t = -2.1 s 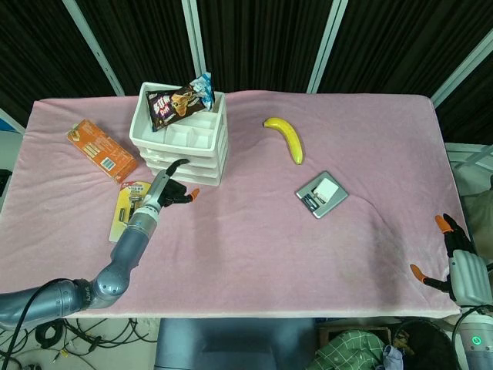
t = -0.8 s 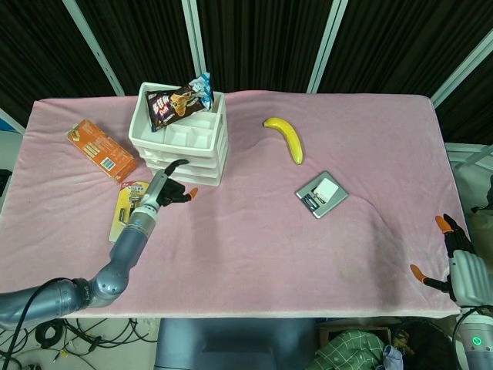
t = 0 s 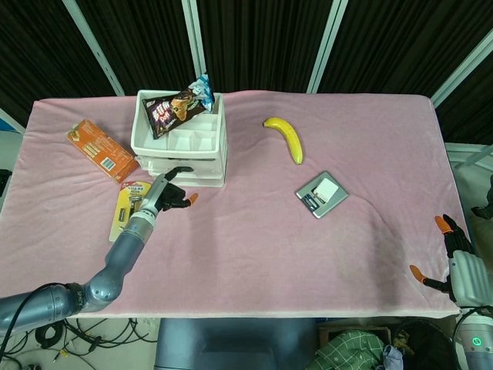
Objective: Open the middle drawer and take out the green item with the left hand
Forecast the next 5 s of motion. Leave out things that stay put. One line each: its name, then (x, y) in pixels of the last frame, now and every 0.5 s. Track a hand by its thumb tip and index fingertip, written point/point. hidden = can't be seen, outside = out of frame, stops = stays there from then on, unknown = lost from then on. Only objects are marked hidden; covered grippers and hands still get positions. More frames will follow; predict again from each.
clear plastic drawer: (179, 152) (179, 152) (179, 152) (179, 152) (179, 152) (178, 158) (177, 169) (176, 177) (174, 182) stops
small green packet: hidden (176, 156) (176, 156) (176, 156) (176, 156) (175, 162) (174, 173) (173, 181) (170, 186) stops
small red cup: hidden hidden hidden hidden hidden hidden (149, 158) (148, 164) (146, 170) stops
teal binder clip: hidden hidden hidden hidden hidden (155, 162) (152, 172) (151, 180) (149, 186) stops
left robot hand: (197, 193)/(193, 170) (189, 201)/(189, 181) (178, 198)/(182, 173) (171, 190)/(176, 163) (170, 187)/(173, 161) (169, 194)/(172, 173) (168, 202)/(171, 186) (166, 210)/(169, 195) (163, 217)/(166, 203) (159, 208)/(162, 186) (152, 196)/(153, 164)

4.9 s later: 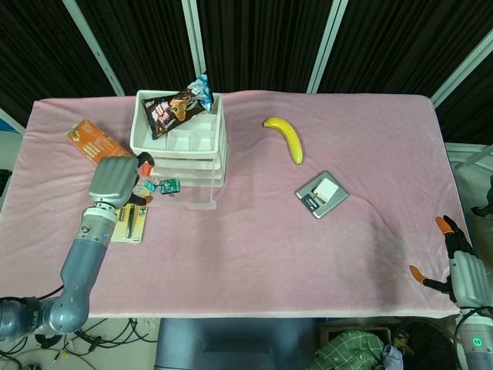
left robot hand: (152, 197)/(153, 164) (155, 191)/(153, 162) (164, 197)/(163, 171) (169, 200)/(169, 176) (169, 196)/(167, 172) (173, 198)/(169, 175) (174, 197)/(169, 175) (170, 194)/(165, 175) (171, 194)/(167, 175) (171, 196)/(168, 178) (172, 198)/(168, 180)

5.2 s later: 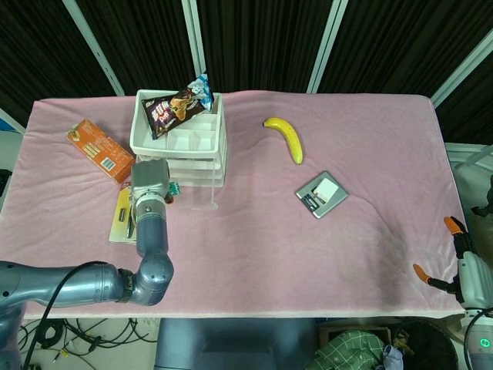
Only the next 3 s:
small green packet: (170, 188) (171, 185) (176, 180) (158, 197) (137, 237) (146, 256) (149, 260)
left robot hand: (172, 198)/(169, 180) (172, 196)/(170, 178) (177, 190)/(176, 173) (156, 206)/(159, 190) (135, 244)/(139, 229) (143, 263)/(148, 248) (146, 268)/(149, 247)

